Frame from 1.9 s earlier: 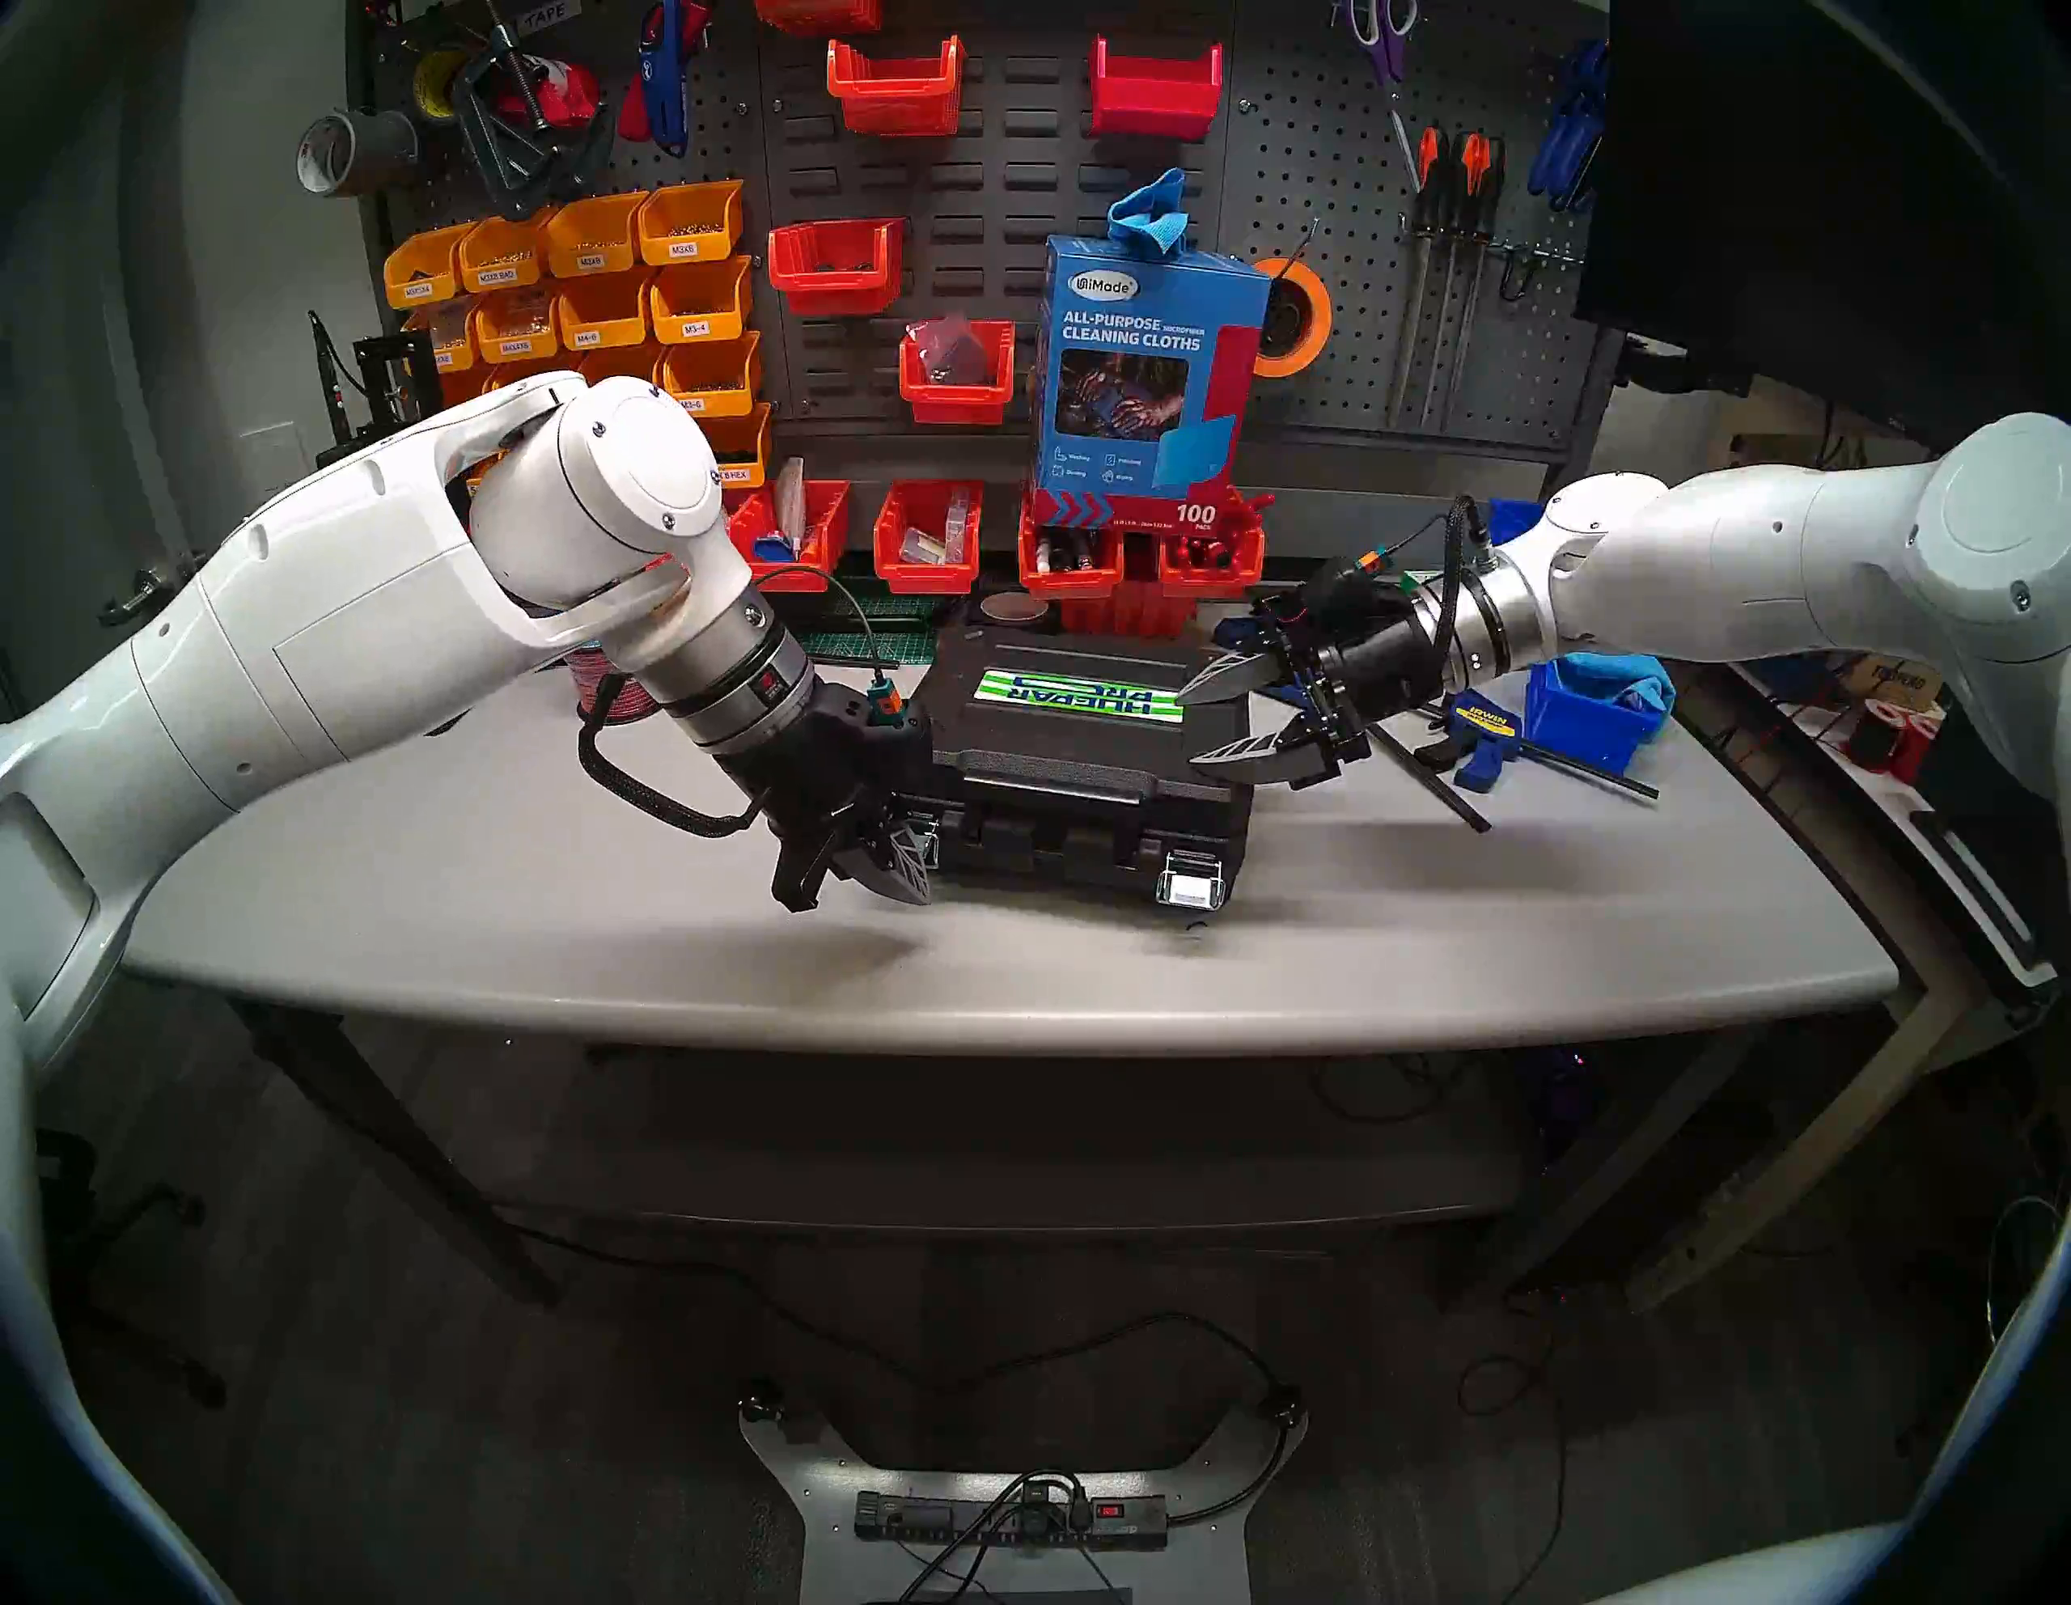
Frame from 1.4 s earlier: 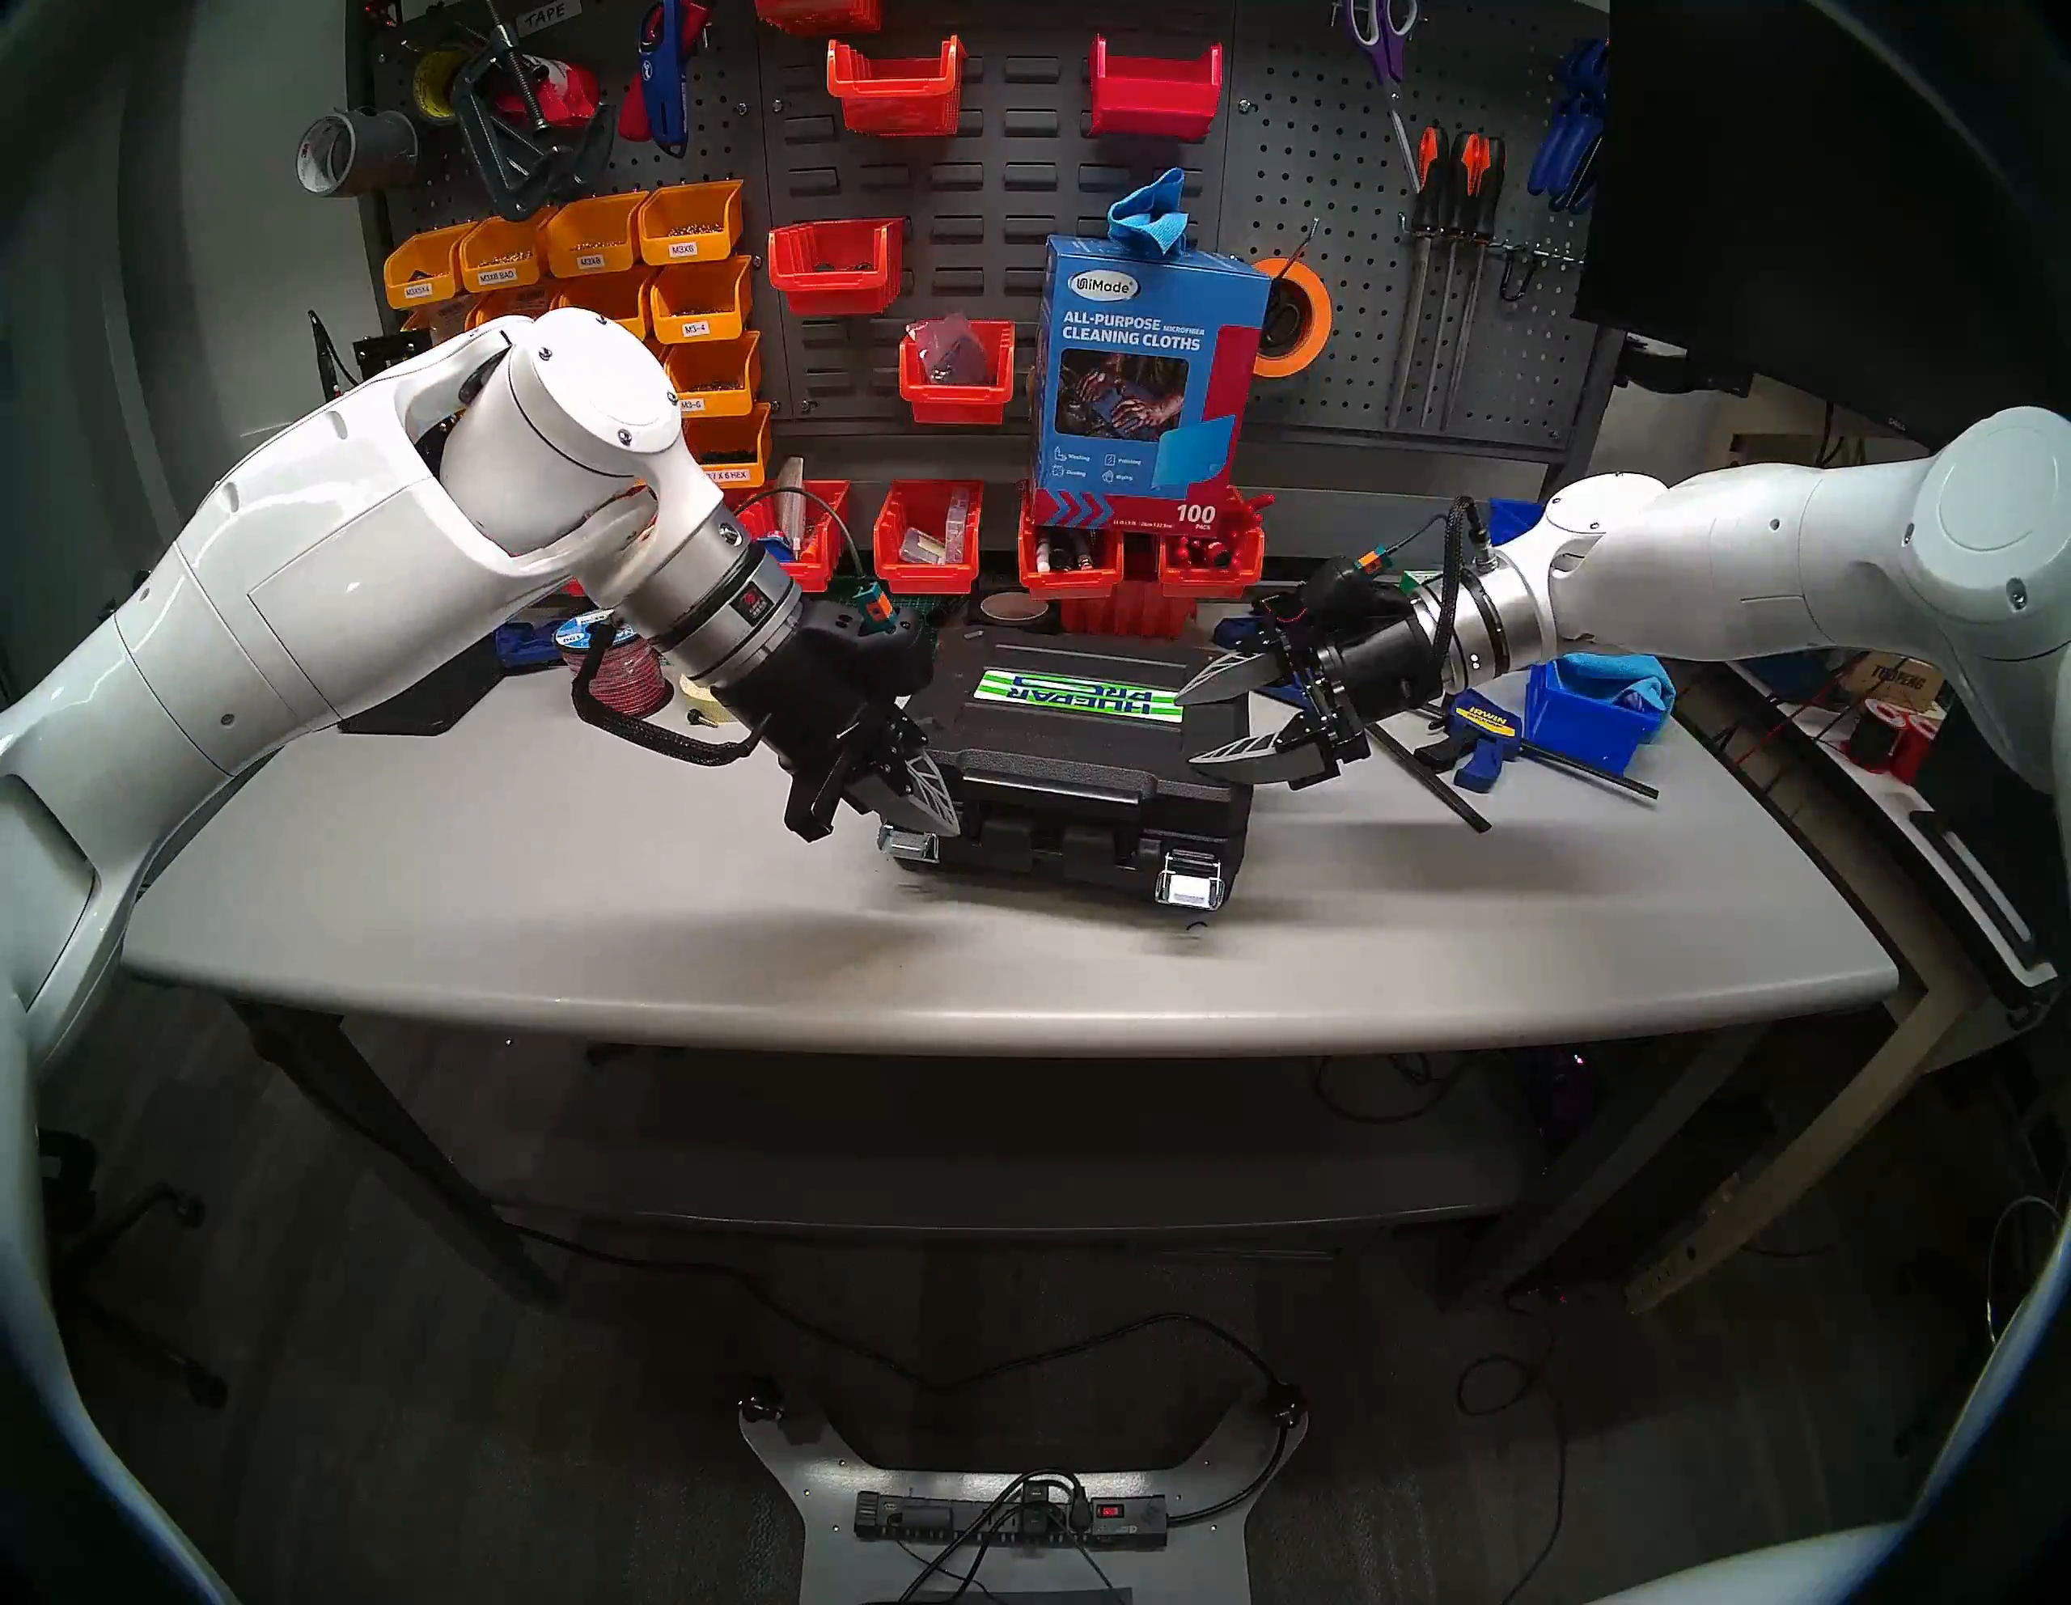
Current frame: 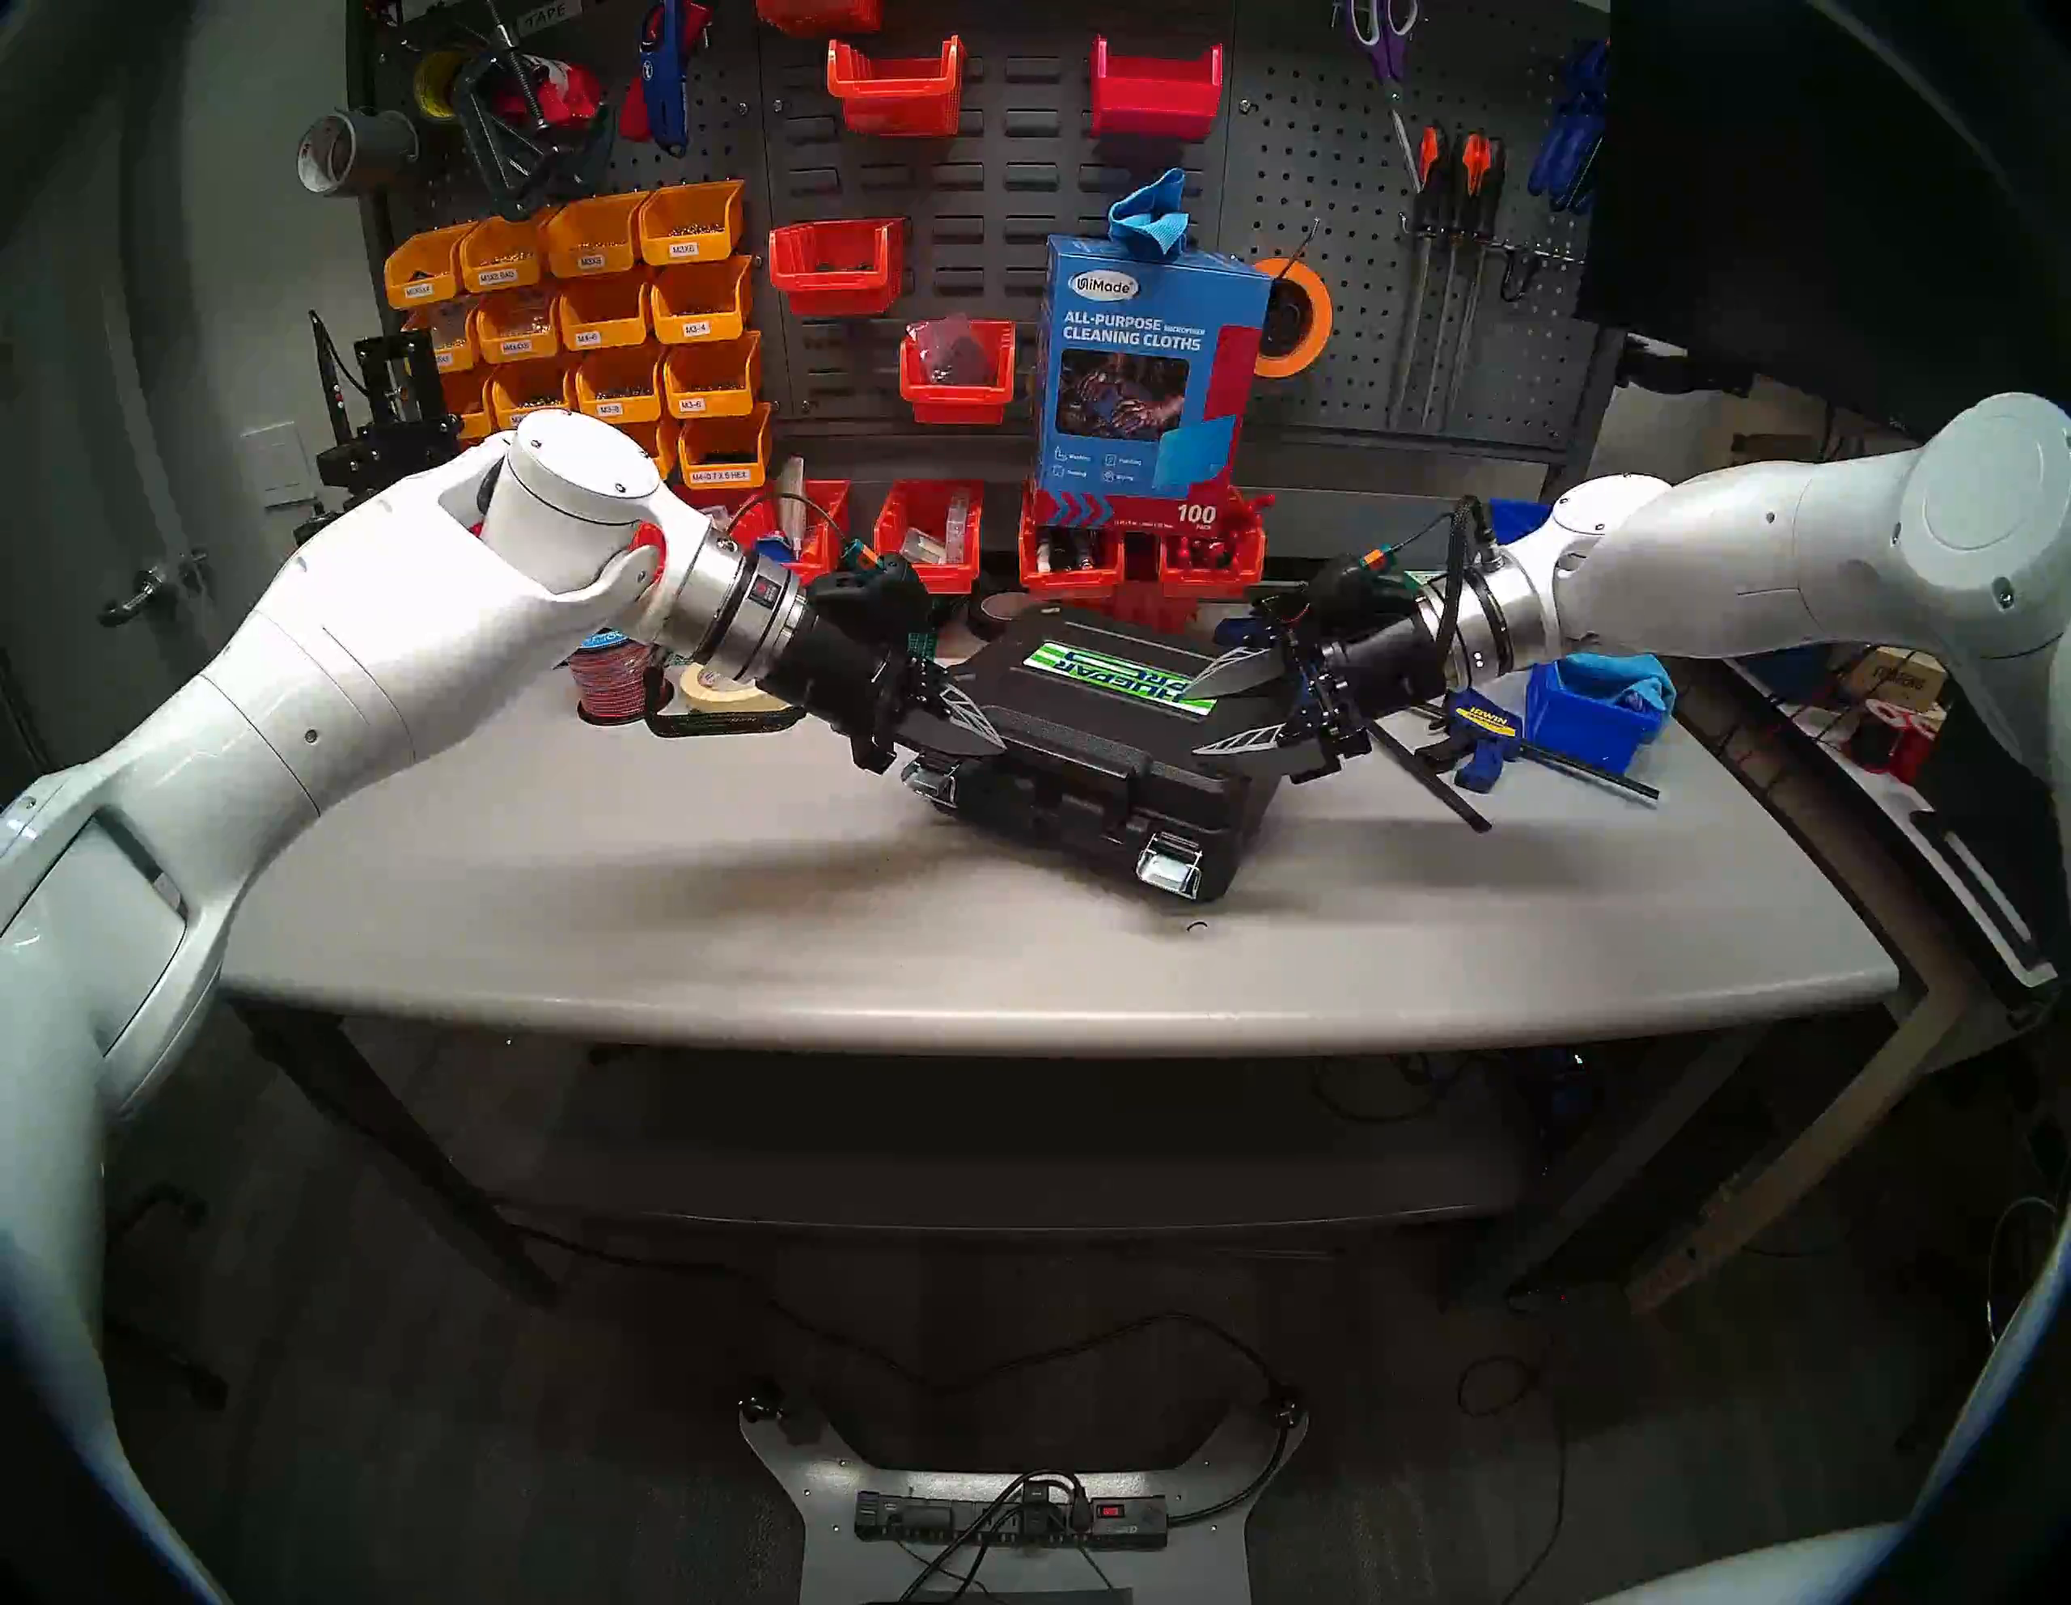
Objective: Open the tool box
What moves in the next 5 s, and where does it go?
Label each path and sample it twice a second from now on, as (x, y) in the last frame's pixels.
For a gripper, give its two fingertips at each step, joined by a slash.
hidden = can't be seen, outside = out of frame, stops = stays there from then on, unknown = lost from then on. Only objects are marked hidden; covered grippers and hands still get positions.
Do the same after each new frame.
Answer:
robot's left gripper: (963, 715)/(963, 718) (983, 676)/(983, 679) (989, 656)/(989, 659) (973, 632)/(973, 634) (920, 613)/(920, 615) (896, 631)/(896, 634) (902, 630)/(902, 632) (917, 626)/(917, 629) (923, 622)/(923, 625) (929, 622)/(929, 625) (920, 571)/(925, 644)
robot's right gripper: (1233, 691)/(1251, 751) (1231, 687)/(1250, 750) (1228, 675)/(1247, 744) (1221, 675)/(1243, 745) (1180, 684)/(1209, 754) (1157, 687)/(1190, 757) (1168, 669)/(1203, 741) (1142, 602)/(1175, 683) (1098, 575)/(1135, 659) (1073, 593)/(1117, 676) (1070, 592)/(1115, 675)

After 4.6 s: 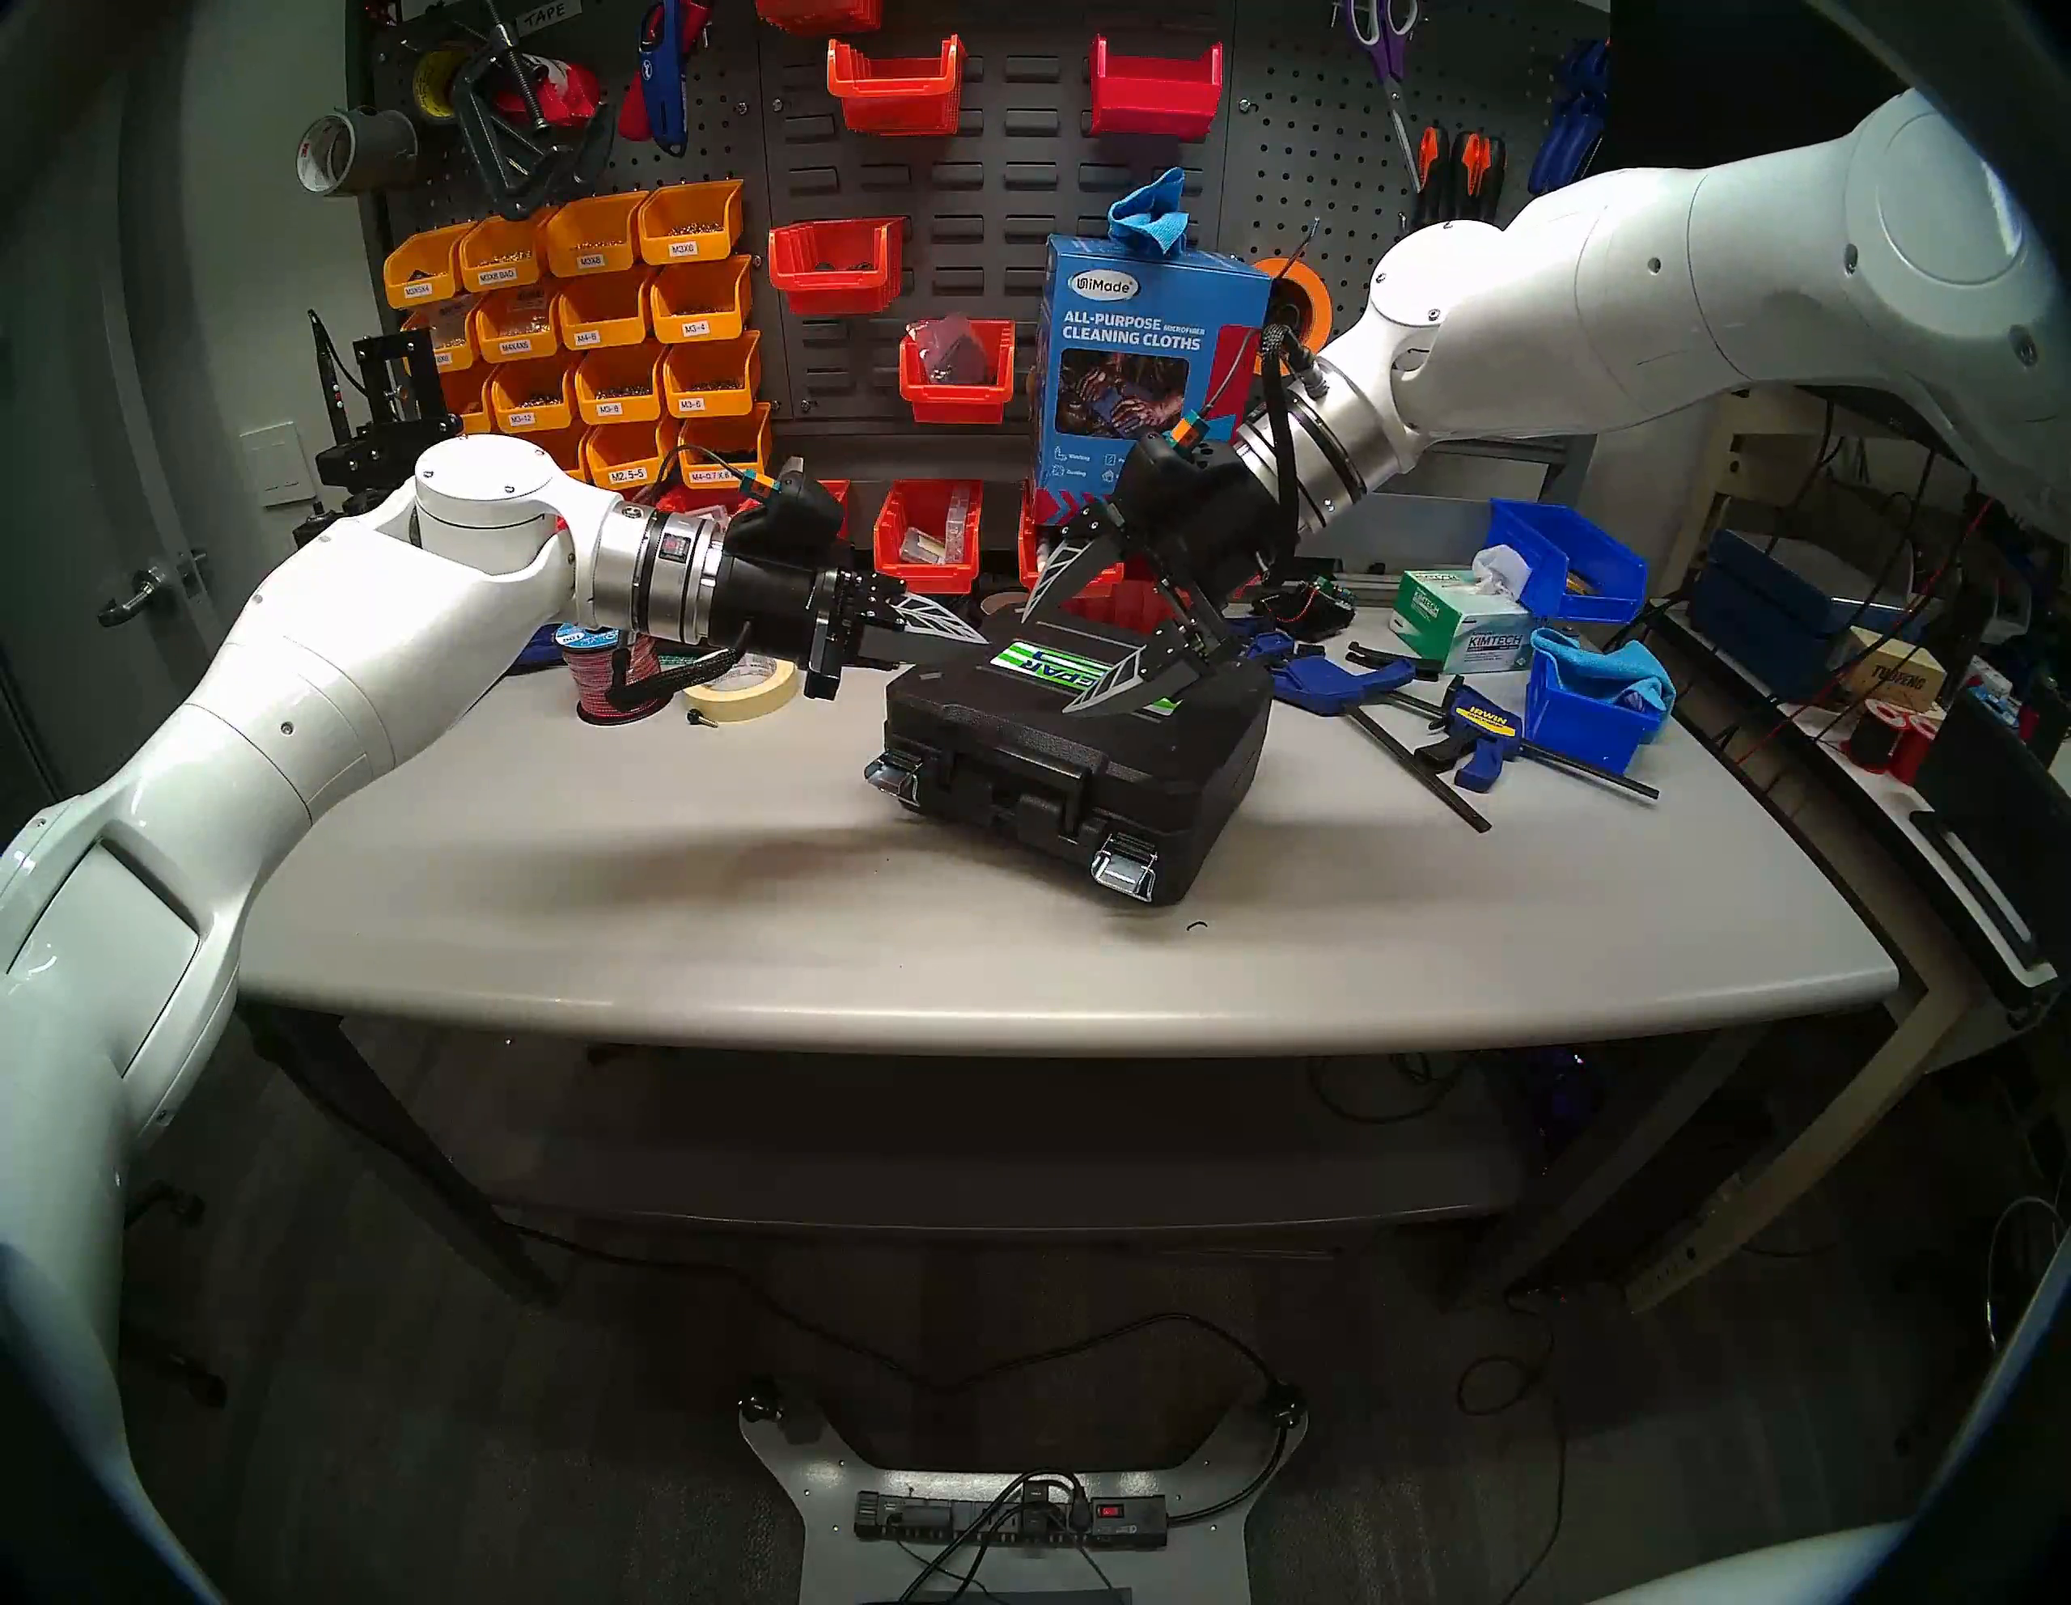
robot's left gripper: (929, 622)/(929, 625) (911, 559)/(918, 634) (845, 520)/(859, 595) (825, 534)/(842, 607) (818, 533)/(835, 605) (819, 540)/(834, 613) (818, 542)/(834, 614) (814, 544)/(830, 615) (797, 552)/(813, 623) (783, 553)/(799, 624) (775, 556)/(792, 626)
robot's right gripper: (1071, 591)/(1115, 674) (1070, 596)/(1115, 679) (1066, 626)/(1115, 709) (1044, 665)/(1101, 747) (1053, 710)/(1116, 792) (1041, 699)/(1098, 781) (1059, 697)/(1112, 777) (1061, 706)/(1116, 787) (1023, 701)/(1081, 783) (1008, 694)/(1063, 778) (1027, 699)/(1083, 782)

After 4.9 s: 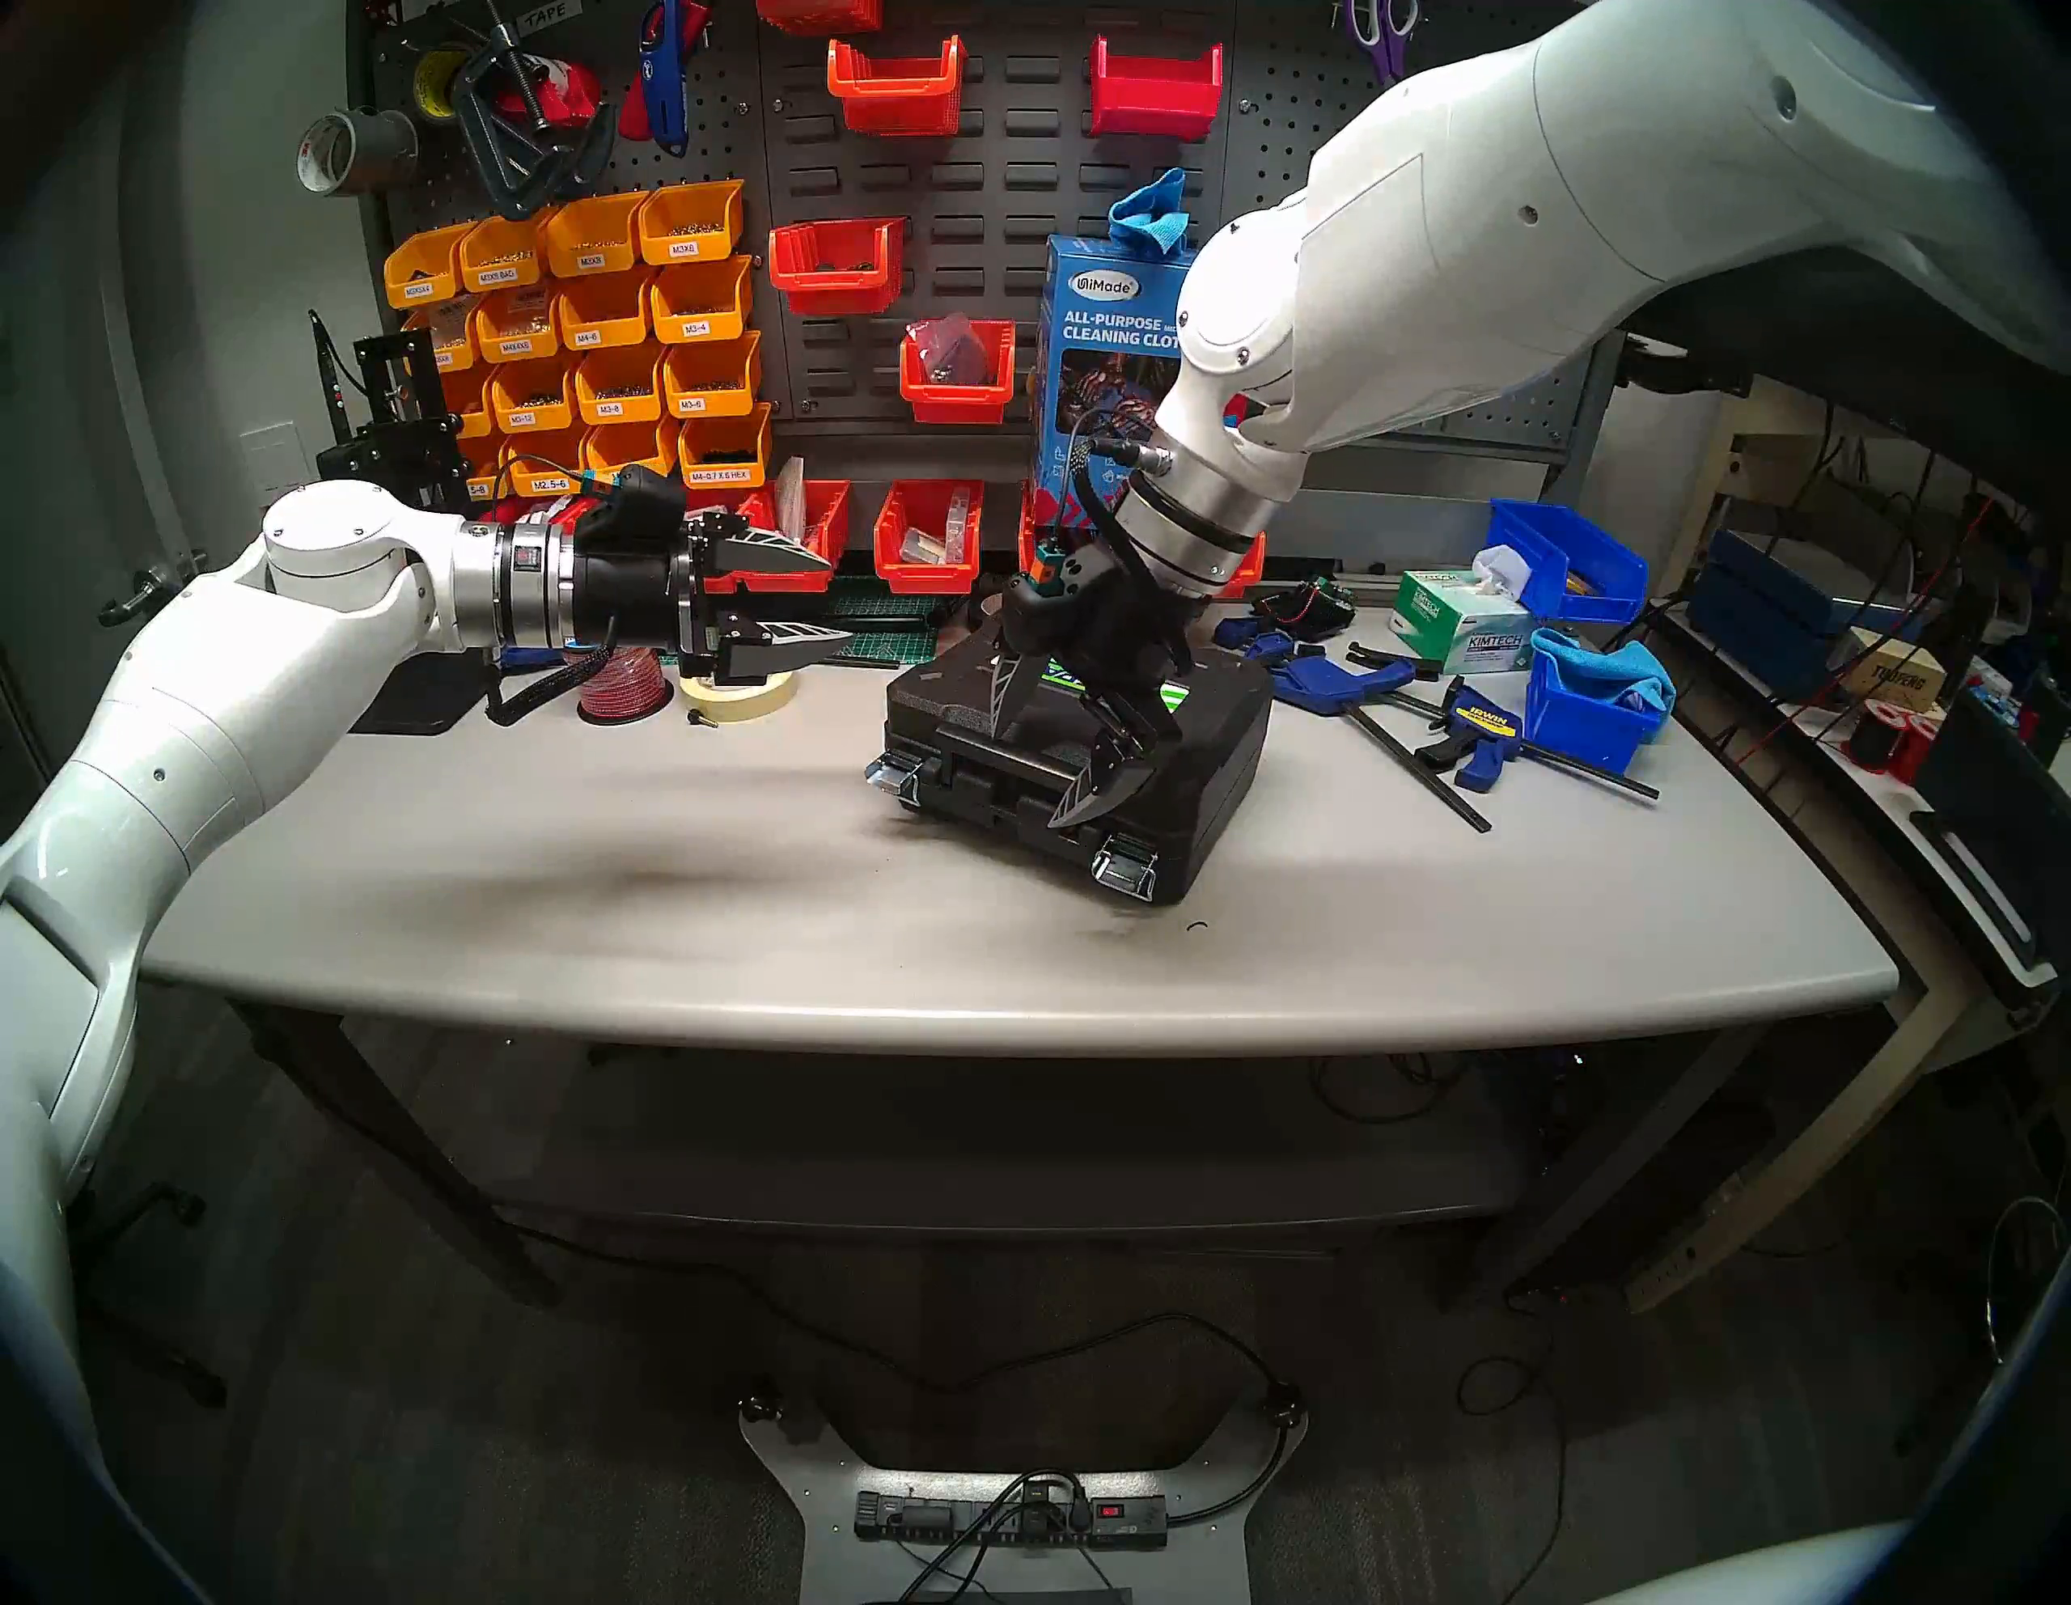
black plastic tool box: (1078, 751) (1078, 751) (1078, 751) (1073, 745) (1049, 734) (1021, 732) (1015, 735) (1010, 736) (998, 720) (1023, 698) (1077, 706)
robot's right gripper: (1025, 699)/(1082, 782) (1024, 696)/(1082, 779) (1019, 697)/(1078, 778) (1030, 694)/(1075, 754) (1044, 704)/(1072, 742) (1078, 726)/(1086, 737) (1090, 735)/(1093, 739) (1090, 694)/(1094, 699) (1099, 600)/(1103, 605) (1137, 462)/(1139, 466) (1125, 355)/(1128, 358)

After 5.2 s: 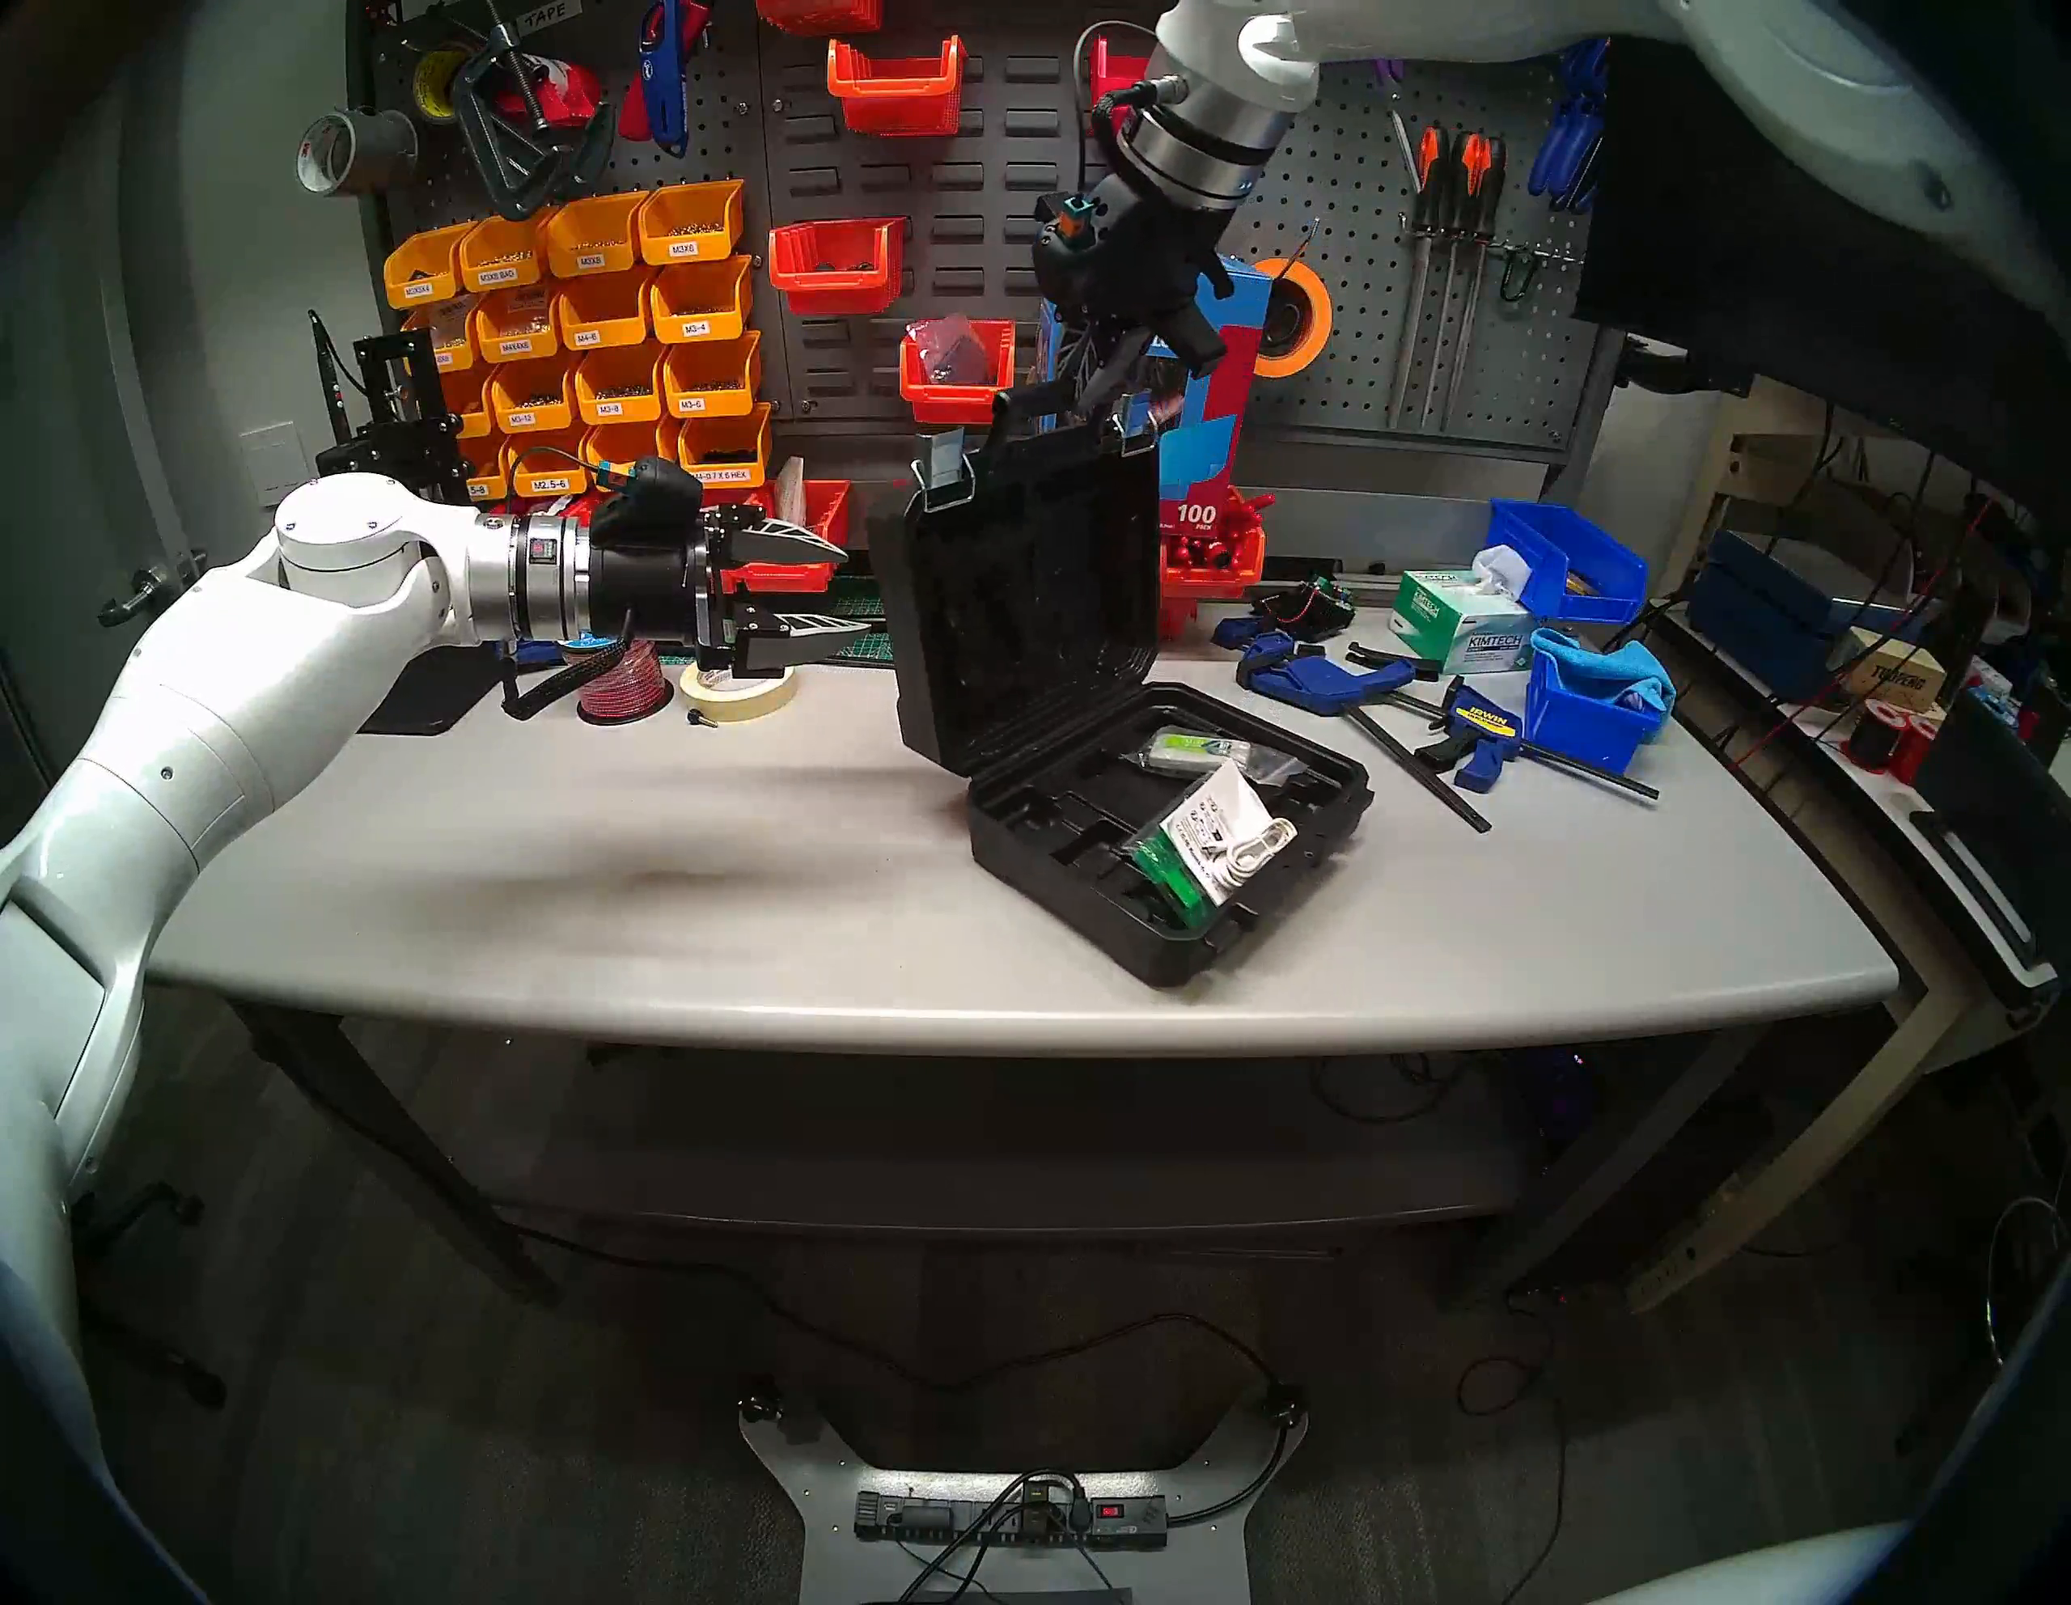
black plastic tool box: (1100, 715) (1096, 735) (1144, 802) (1200, 865) (1225, 890) (1215, 884) (1172, 868) (1122, 851) (1100, 853) stops
robot's left gripper: (793, 546)/(810, 617) (782, 546)/(801, 618) (775, 562)/(793, 634) (775, 554)/(794, 625) (771, 552)/(791, 623) (757, 557)/(779, 626) (755, 559)/(776, 627) (744, 563)/(765, 631) (740, 568)/(760, 637) (738, 572)/(759, 640) (765, 563)/(787, 632)
robot's right gripper: (1086, 355)/(1089, 358) (1033, 374)/(1036, 377) (1027, 493)/(1030, 496) (1017, 567)/(1020, 570) (1022, 596)/(1025, 598) (1016, 611)/(1018, 613) (955, 626)/(958, 628) (899, 613)/(902, 616) (867, 618)/(869, 621) (828, 605)/(893, 674) (867, 538)/(933, 612)

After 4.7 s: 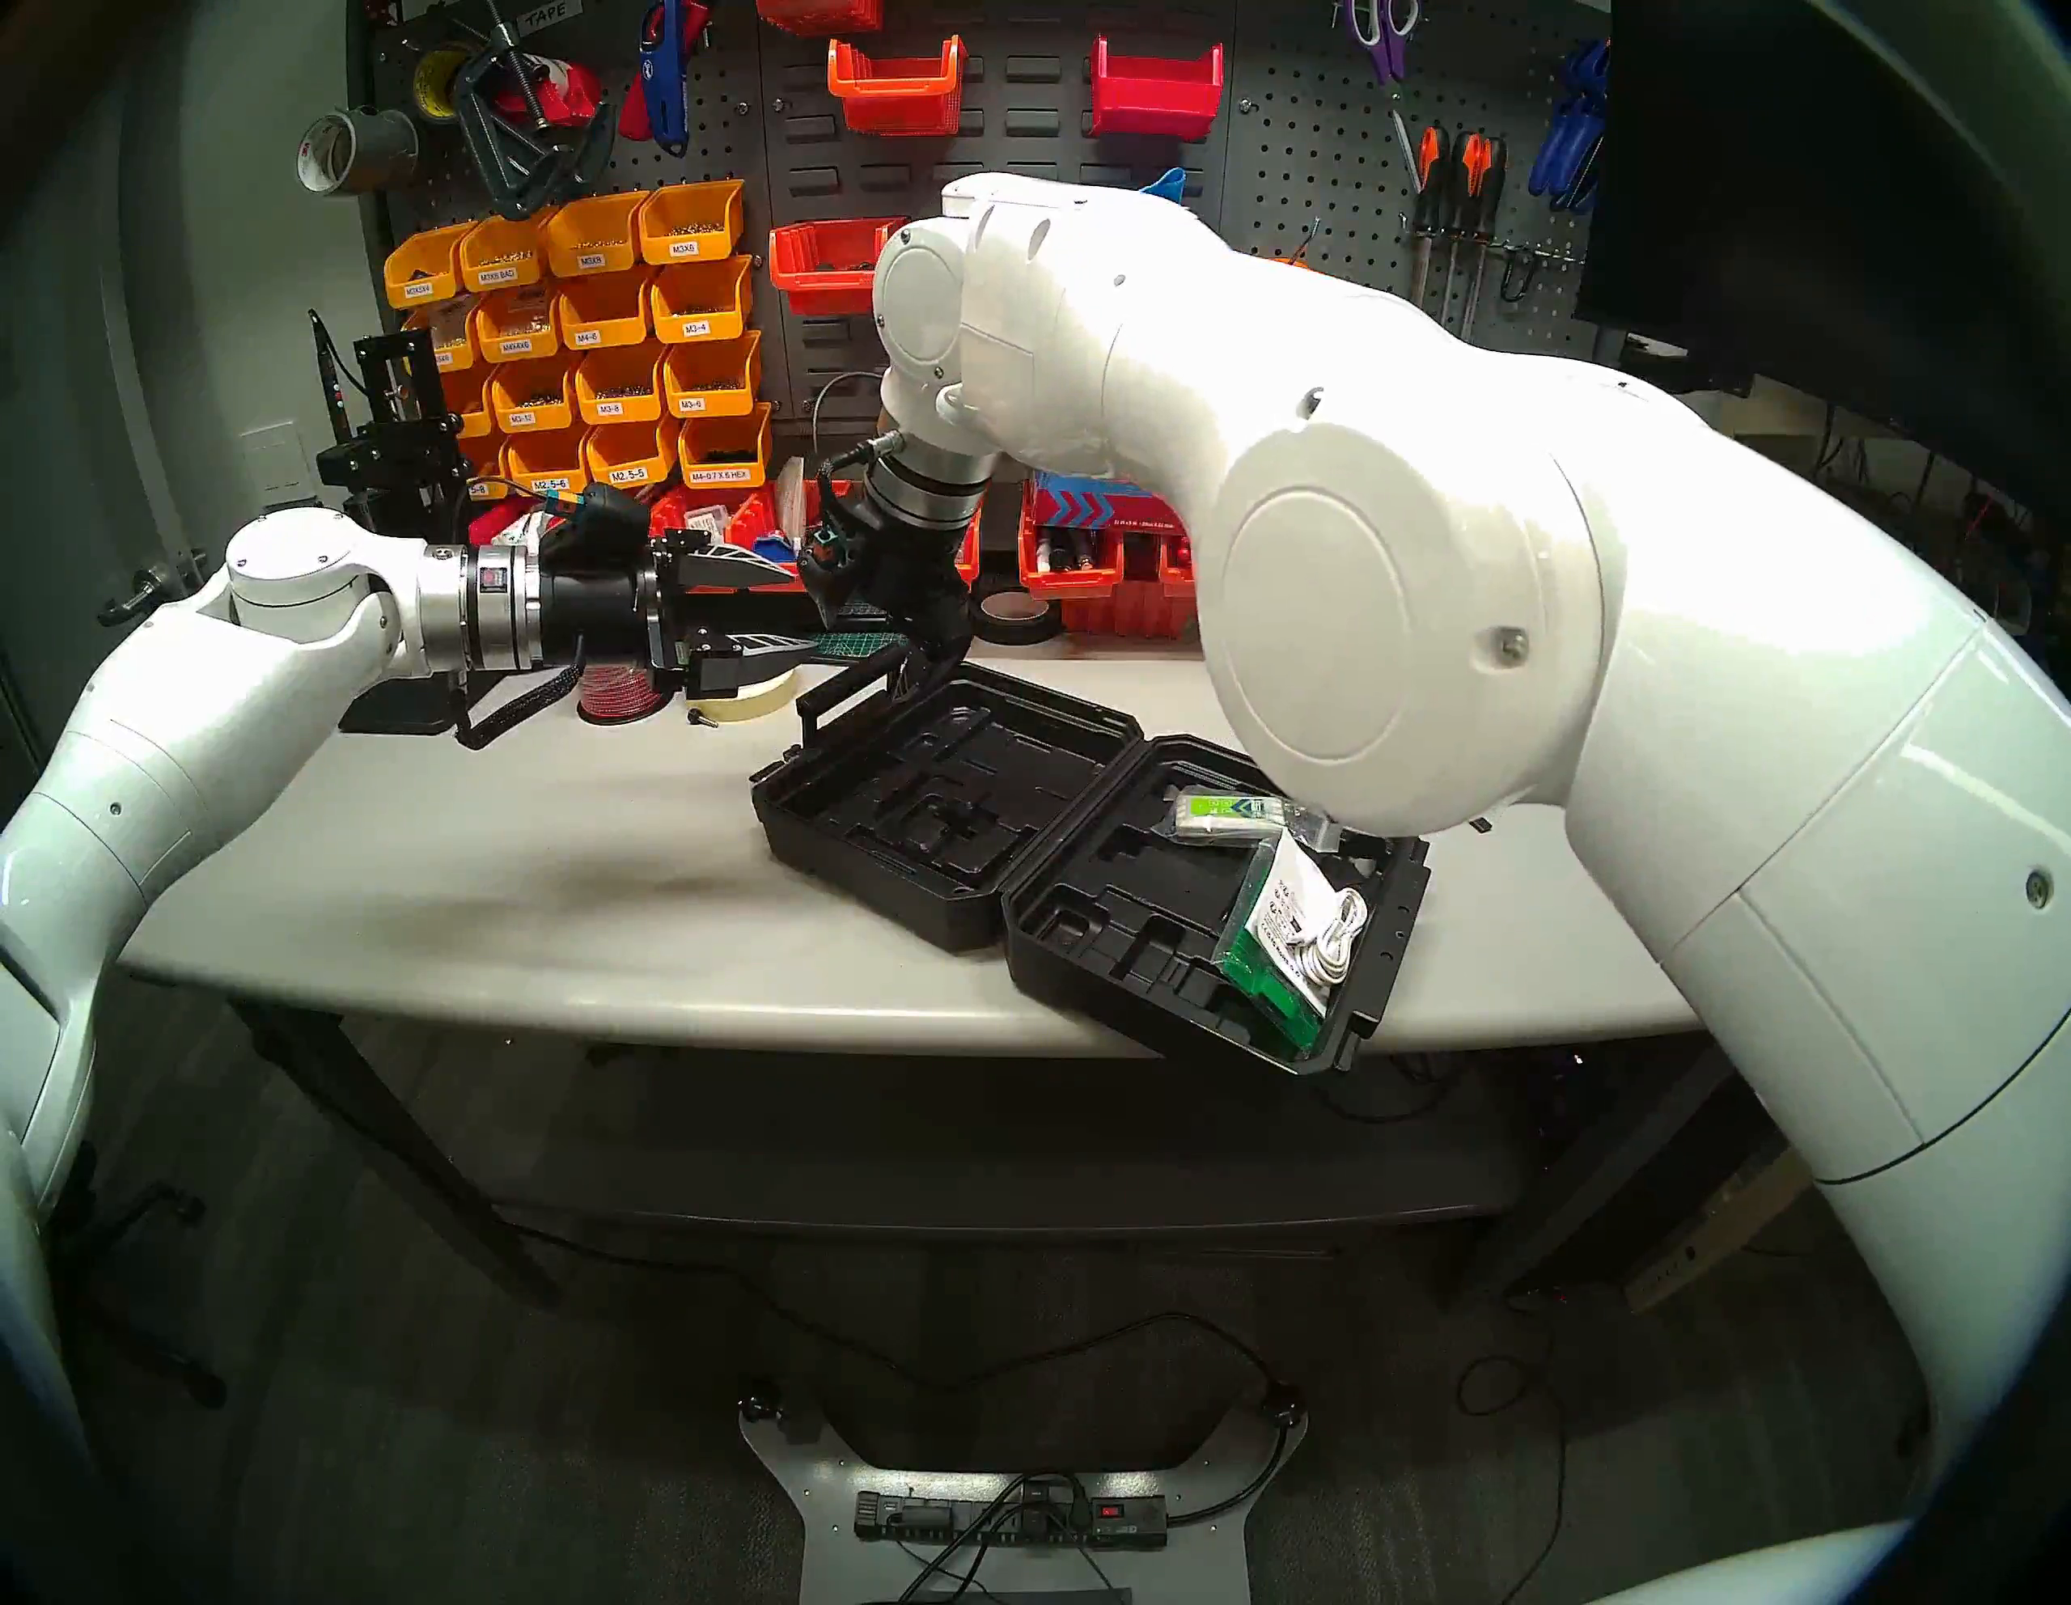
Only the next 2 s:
robot's left gripper: (740, 570)/(761, 638) (782, 554)/(805, 624) (839, 508)/(860, 585) (937, 474)/(957, 558) (1039, 485)/(1062, 573)
robot's right gripper: (835, 599)/(900, 670) (883, 484)/(947, 561) (982, 321)/(1039, 410) (1142, 253)/(1187, 345) (1229, 276)/(1257, 362)

